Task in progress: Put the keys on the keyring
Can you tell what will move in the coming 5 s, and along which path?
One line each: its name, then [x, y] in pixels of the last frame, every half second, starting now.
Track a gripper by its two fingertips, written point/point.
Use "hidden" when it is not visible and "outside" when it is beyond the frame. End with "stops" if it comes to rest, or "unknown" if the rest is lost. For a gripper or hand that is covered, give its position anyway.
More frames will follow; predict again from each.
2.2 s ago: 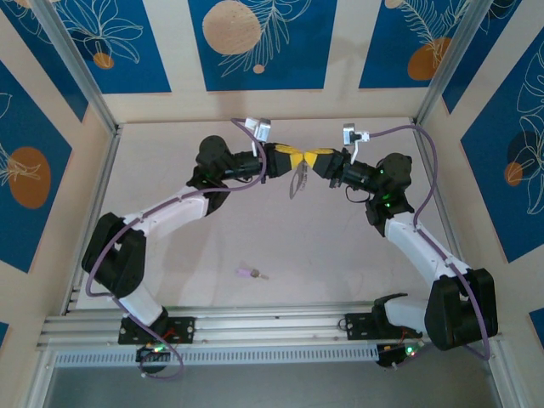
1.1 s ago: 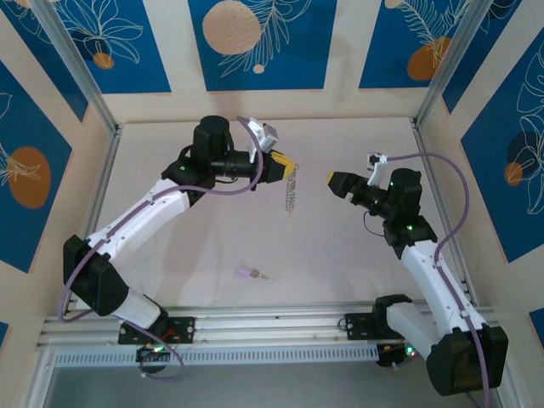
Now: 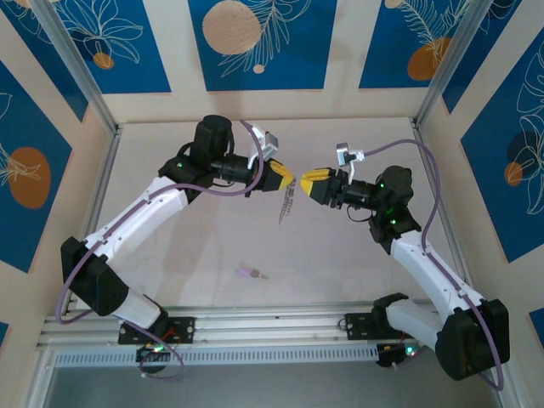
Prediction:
metal keyring holder with rings: [288, 200] [290, 200] [291, 200] [289, 201] [290, 200] [294, 197] [295, 193] [297, 188] stops
robot's left gripper: [292, 180]/[292, 180] [293, 180]/[293, 180] [293, 180]/[293, 180] [292, 180]/[292, 180] [295, 178]/[295, 178] [298, 177]/[298, 177] [286, 156]/[291, 166] [291, 151]/[295, 159] [295, 151]/[297, 160] [300, 158]/[301, 162] [303, 162]/[303, 163]
robot's right gripper: [301, 181]/[302, 176] [299, 176]/[300, 172] [295, 175]/[296, 171] [294, 175]/[294, 175] [297, 178]/[298, 175] [298, 176]/[298, 176] [306, 168]/[306, 167] [307, 164]/[307, 163] [305, 163]/[305, 163] [305, 163]/[305, 163] [313, 162]/[314, 159]

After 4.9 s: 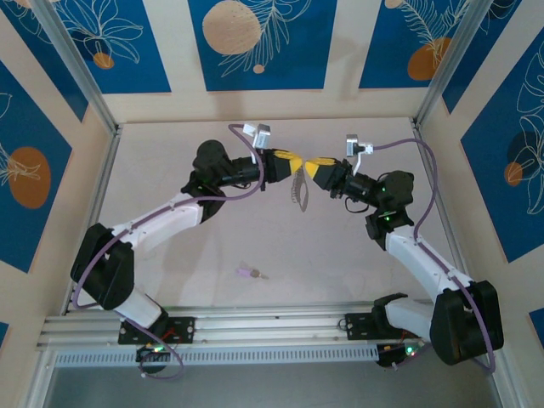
metal keyring holder with rings: [300, 187] [303, 189] [299, 194] [295, 200] [297, 194] [299, 189] [302, 182] [302, 180] stops
robot's left gripper: [302, 161]/[302, 161] [304, 164]/[304, 164] [300, 174]/[300, 174] [301, 176]/[301, 176] [301, 175]/[301, 175] [301, 167]/[303, 175] [281, 156]/[288, 166] [296, 152]/[298, 156] [303, 150]/[304, 154] [304, 151]/[305, 155] [306, 155]/[307, 157]
robot's right gripper: [307, 163]/[307, 162] [318, 171]/[319, 165] [308, 175]/[308, 170] [305, 173]/[306, 169] [304, 175]/[305, 172] [303, 171]/[303, 171] [308, 162]/[308, 161] [310, 156]/[310, 156] stops

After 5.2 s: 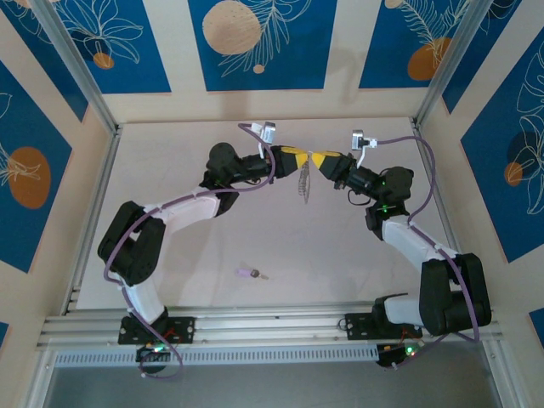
metal keyring holder with rings: [304, 178] [307, 177] [309, 177] [311, 178] [313, 178] [309, 178] [301, 187] [279, 183] [258, 178] [245, 181] [241, 179]
robot's left gripper: [307, 155]/[308, 157] [308, 155]/[308, 157] [310, 158]/[310, 160] [310, 158]/[311, 160] [311, 158]/[311, 158] [312, 159]/[312, 159] [301, 164]/[301, 164] [274, 165]/[274, 165] [249, 163]/[249, 163] [238, 159]/[238, 159] [237, 159]/[237, 159]
robot's right gripper: [314, 154]/[314, 154] [315, 153]/[315, 153] [315, 153]/[316, 153] [315, 153]/[315, 153] [316, 153]/[316, 153] [323, 152]/[324, 150] [337, 181]/[343, 181] [291, 247]/[298, 247] [259, 264]/[266, 261] [250, 272]/[256, 268] [250, 266]/[251, 266]

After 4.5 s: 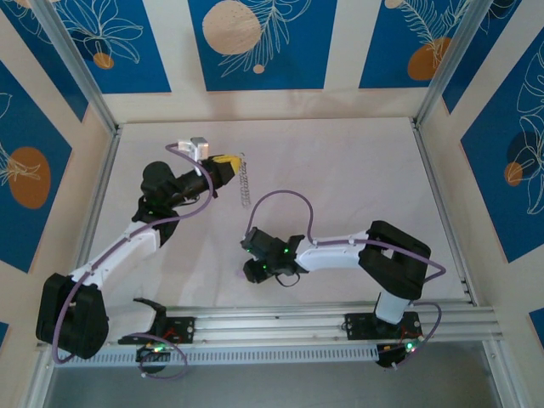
key with purple tag: [251, 272] [246, 271] [247, 269] [247, 269] hidden [245, 271] [245, 271] hidden hidden [279, 254] [279, 254]
robot's right gripper: [250, 272]/[256, 268] [250, 266]/[251, 266] [267, 252]/[274, 249] [247, 266]/[256, 260] [242, 269]/[247, 265] [266, 258]/[267, 258] [256, 267]/[266, 260] [242, 277]/[251, 269] [272, 257]/[273, 257] [292, 245]/[295, 244] [275, 257]/[280, 255]

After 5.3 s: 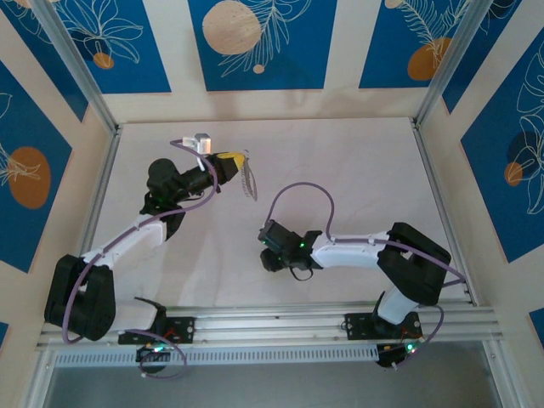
key with purple tag: hidden [279, 254] [279, 254] [278, 255] [277, 255] [277, 255] [281, 243] hidden [307, 258] stops
robot's right gripper: [267, 258]/[275, 255] [280, 249]/[290, 246] [276, 250]/[287, 248] [272, 242]/[276, 241] [268, 239]/[276, 238] [271, 245]/[275, 244] [270, 226]/[271, 226] [292, 247]/[303, 248] [306, 249]/[318, 251] [312, 252]/[324, 254] [305, 247]/[314, 249]

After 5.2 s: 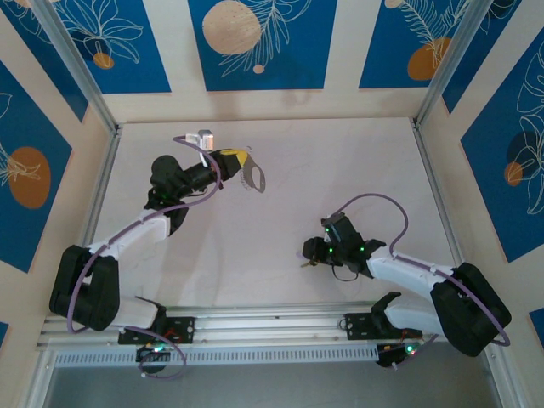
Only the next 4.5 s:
metal keyring holder with rings: [252, 171] [252, 171] [252, 172] [252, 173] [250, 172] [250, 171] [252, 172] [253, 172] [261, 173] [280, 186]
key with purple tag: [306, 259] [306, 259] [306, 259] [306, 259] [307, 260] [307, 259] [307, 259] [308, 250] [308, 206] [307, 181]
robot's left gripper: [245, 153]/[245, 153] [245, 153]/[245, 153] [246, 153]/[246, 153] [246, 152]/[246, 153] [246, 153]/[246, 153] [247, 153]/[247, 153] [247, 153]/[247, 153] [248, 153]/[248, 153] [257, 153]/[257, 153] [278, 166]/[278, 167]
robot's right gripper: [306, 249]/[315, 251] [309, 246]/[319, 249] [309, 251]/[317, 253] [310, 251]/[314, 252] [311, 256]/[314, 256] [311, 255]/[314, 256] [312, 255]/[315, 256] [314, 253]/[315, 253] [312, 197]/[313, 197] [311, 173]/[311, 173]

